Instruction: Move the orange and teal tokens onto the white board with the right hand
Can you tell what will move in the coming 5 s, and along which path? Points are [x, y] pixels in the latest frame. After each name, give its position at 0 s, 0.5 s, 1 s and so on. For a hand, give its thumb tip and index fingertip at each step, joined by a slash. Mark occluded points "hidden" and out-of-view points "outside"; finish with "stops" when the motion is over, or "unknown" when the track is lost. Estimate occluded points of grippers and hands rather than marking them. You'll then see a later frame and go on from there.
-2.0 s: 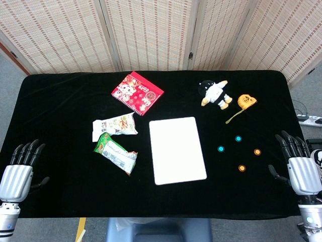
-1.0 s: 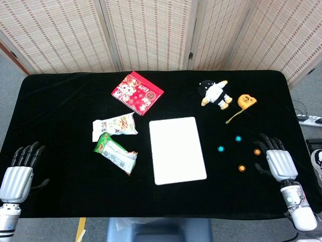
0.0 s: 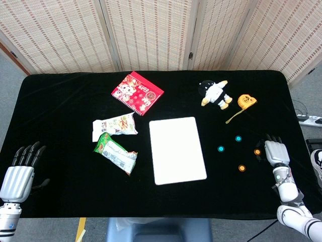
orange round token: [257, 152] [257, 152] [233, 150] [195, 158] [181, 165] stops
orange round token: [242, 168] [242, 168] [242, 168] [242, 168] [242, 168] hidden hidden [242, 168] [242, 168] [234, 166] [206, 163]
left robot hand: [49, 179]/[45, 146] [48, 179]/[44, 146] [47, 178]/[43, 145] [44, 181]/[39, 147] [45, 181]/[40, 147] [49, 180]/[46, 147] stops
right robot hand: [257, 156]/[257, 147] [257, 155]/[257, 148] [233, 154]/[232, 146] [197, 162]/[193, 154] [184, 169]/[171, 151] [218, 165]/[211, 149] [233, 173]/[227, 158] [239, 173]/[236, 161] [242, 172]/[240, 164] [236, 170]/[233, 162] [208, 168]/[204, 159]

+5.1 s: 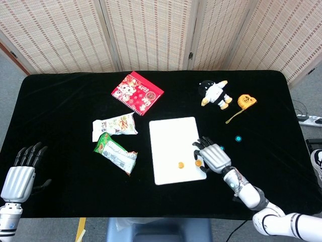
orange round token: [198, 163] [190, 163] stops
teal round token: [221, 149] [221, 149] [221, 149] [221, 149] hidden [221, 149] [221, 149] [221, 149] [218, 149] [204, 148] [181, 146]
right robot hand: [201, 167]/[196, 159] [193, 167]/[188, 160] [192, 167]/[186, 159] [197, 162]/[190, 150] [212, 154]/[206, 139] [226, 153]/[222, 142] [222, 153]/[219, 144] [222, 153]/[220, 145] [219, 152]/[216, 145] [205, 152]/[203, 144] [182, 150]/[178, 143]

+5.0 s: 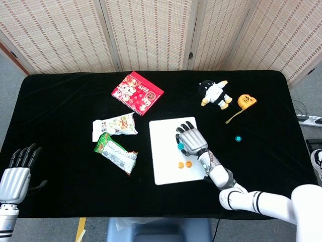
teal round token: [181, 146] [176, 141] [174, 142] stops
teal round token: [238, 139] [238, 139] [238, 139] hidden [238, 139] [238, 139] [238, 139] [230, 140] [204, 141] [186, 141] [182, 141]
left robot hand: [47, 181]/[41, 148] [47, 181]/[43, 148] [46, 181]/[41, 148] [49, 179]/[44, 147] [52, 179]/[48, 147] [51, 180]/[48, 147] [50, 180]/[47, 148] [51, 180]/[47, 147] [49, 181]/[44, 148] [47, 181]/[42, 148] [46, 182]/[40, 149]
right robot hand: [182, 150]/[178, 143] [178, 145]/[174, 138] [184, 141]/[177, 123] [223, 139]/[221, 129] [238, 143]/[237, 134] [239, 143]/[238, 135] [238, 143]/[238, 135] [230, 144]/[229, 136] [204, 145]/[202, 137] [187, 145]/[184, 137] [183, 144]/[180, 137]

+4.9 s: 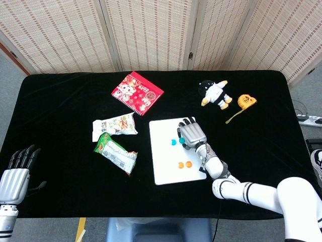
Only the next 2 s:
left robot hand: [46, 182]/[40, 149] [45, 183]/[39, 149] [45, 181]/[40, 148] [49, 179]/[43, 146] [52, 177]/[47, 144]
right robot hand: [183, 144]/[180, 137] [184, 145]/[180, 137] [186, 139]/[180, 124] [216, 149]/[213, 131] [247, 159]/[246, 138]

